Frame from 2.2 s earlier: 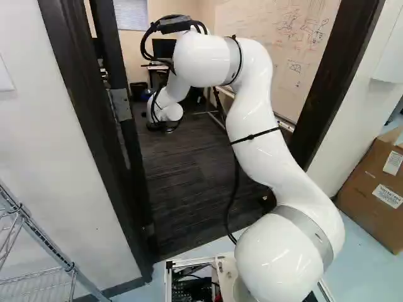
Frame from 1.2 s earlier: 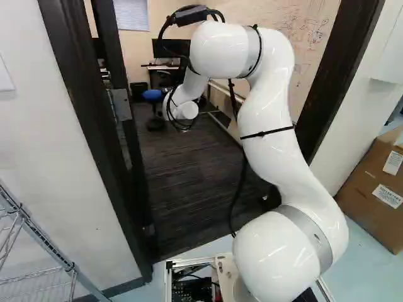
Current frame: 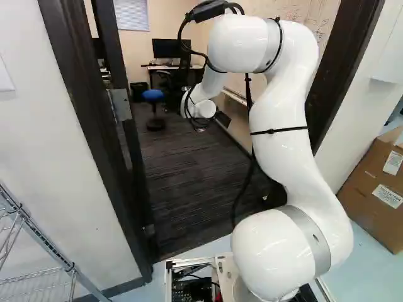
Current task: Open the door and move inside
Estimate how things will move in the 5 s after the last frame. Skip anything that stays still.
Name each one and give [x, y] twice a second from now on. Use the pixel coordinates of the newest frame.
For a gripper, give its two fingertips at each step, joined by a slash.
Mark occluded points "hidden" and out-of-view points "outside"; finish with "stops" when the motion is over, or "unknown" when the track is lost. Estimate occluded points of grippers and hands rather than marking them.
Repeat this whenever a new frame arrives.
robot's right gripper: [181, 112]/[200, 111] [188, 111]/[208, 111] [192, 111]/[211, 111] [193, 111]/[213, 111] [195, 112]/[216, 111] [198, 114]/[220, 114] [202, 120]/[226, 119] [206, 128]/[231, 127] [208, 134]/[234, 133] [209, 137]/[236, 135] [209, 137]/[236, 136]

